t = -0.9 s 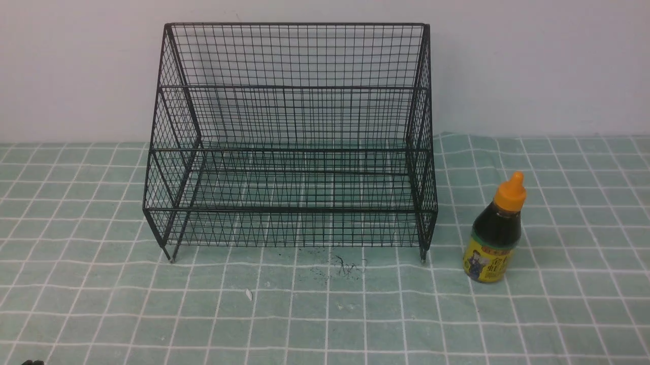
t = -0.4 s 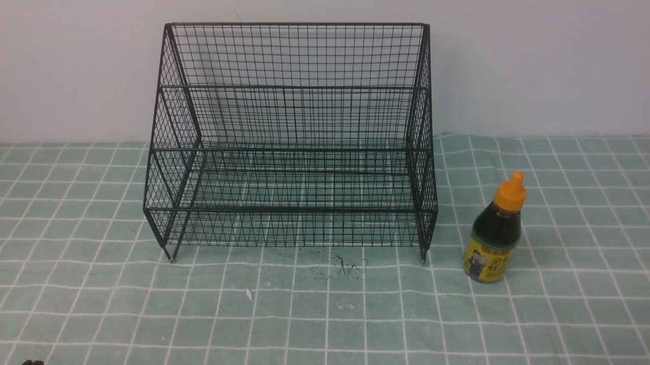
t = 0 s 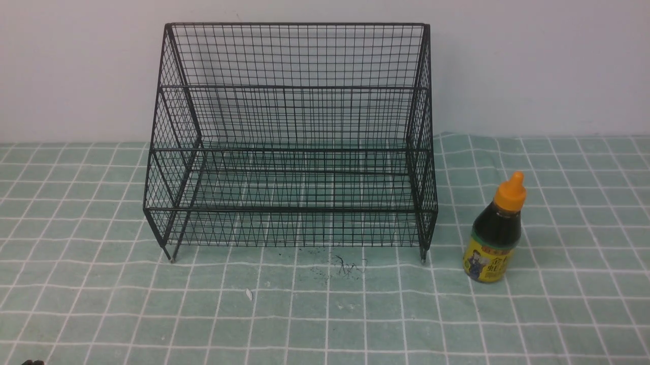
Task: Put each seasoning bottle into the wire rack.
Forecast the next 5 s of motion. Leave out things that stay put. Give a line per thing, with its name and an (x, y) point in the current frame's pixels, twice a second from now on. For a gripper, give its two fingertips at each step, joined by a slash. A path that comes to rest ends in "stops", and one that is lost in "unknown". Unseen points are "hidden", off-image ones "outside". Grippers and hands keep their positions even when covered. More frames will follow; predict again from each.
dark sauce bottle with orange cap: (495, 232) (495, 232) (495, 232) (495, 232) (495, 232) (495, 232) (500, 228) (450, 173) (410, 162) (402, 189) (402, 187)
robot's right gripper: outside outside outside (569, 229)/(569, 229) (538, 156)/(544, 155) (485, 191)/(533, 185) (497, 202)/(521, 198) (468, 72)/(494, 66) (409, 129)/(431, 123) (392, 159)/(415, 151) outside

